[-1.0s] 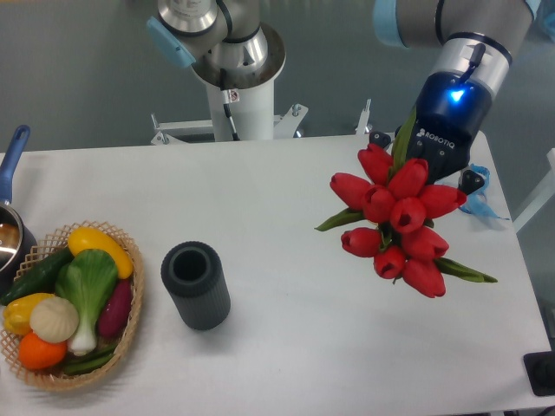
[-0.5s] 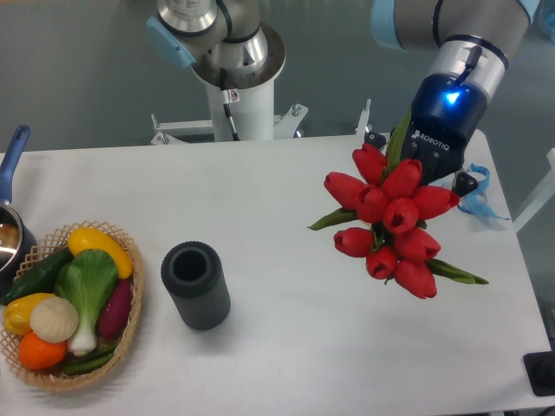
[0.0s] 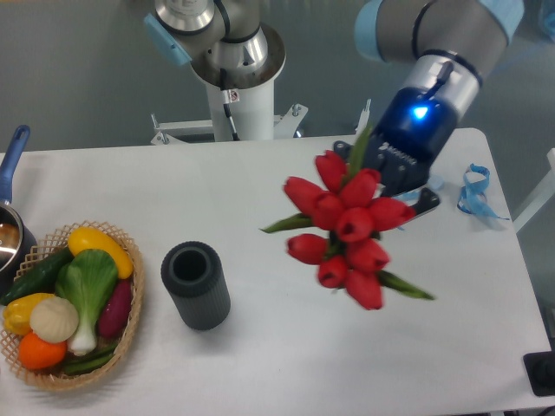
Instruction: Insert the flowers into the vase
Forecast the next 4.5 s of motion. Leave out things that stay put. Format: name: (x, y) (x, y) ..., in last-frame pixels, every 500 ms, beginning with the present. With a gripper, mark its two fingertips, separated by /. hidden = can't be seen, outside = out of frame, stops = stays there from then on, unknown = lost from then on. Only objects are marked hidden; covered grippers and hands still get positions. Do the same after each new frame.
red tulip bouquet: (346, 231) (237, 218) (168, 195) (149, 192) (156, 217) (166, 239) (170, 252) (172, 264) (178, 267) (178, 267)
gripper: (348, 248)/(336, 241) (239, 241)/(230, 230) (165, 216)/(158, 205) (150, 215)/(143, 204) (158, 238)/(152, 227) (168, 254)/(162, 244) (174, 262)/(168, 252) (184, 278)/(169, 253) (224, 295)/(193, 250) (294, 273)/(256, 239)

